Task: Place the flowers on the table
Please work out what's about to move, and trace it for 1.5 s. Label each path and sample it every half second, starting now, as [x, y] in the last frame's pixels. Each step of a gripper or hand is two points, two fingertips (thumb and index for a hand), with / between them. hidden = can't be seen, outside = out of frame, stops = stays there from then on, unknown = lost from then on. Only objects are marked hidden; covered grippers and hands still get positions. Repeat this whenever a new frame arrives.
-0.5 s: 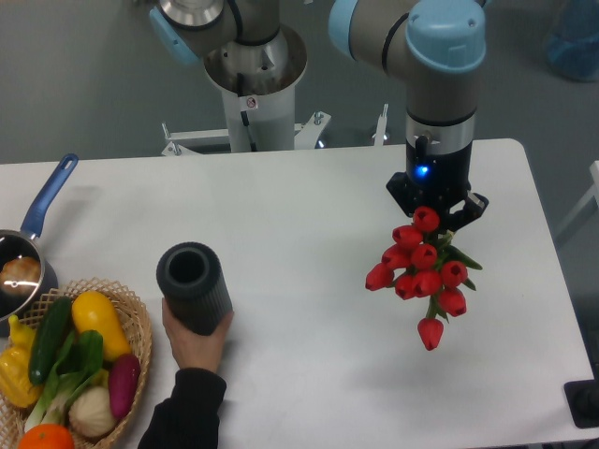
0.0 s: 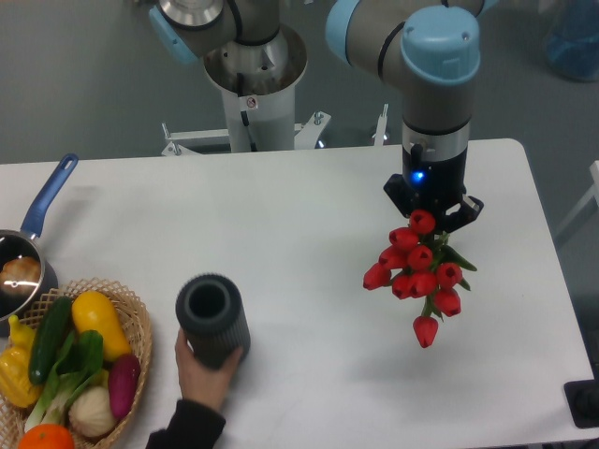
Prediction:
red tulip bouquet: [420, 270] [394, 268] [367, 292] [344, 280]
dark ribbed cylindrical vase: [212, 320] [215, 337] stops
robot gripper: [425, 230]/[441, 236] [398, 237]/[413, 242] [378, 251]/[393, 258] [366, 247]/[398, 264]
human hand: [240, 349]/[182, 330] [218, 406]/[181, 372] outside outside

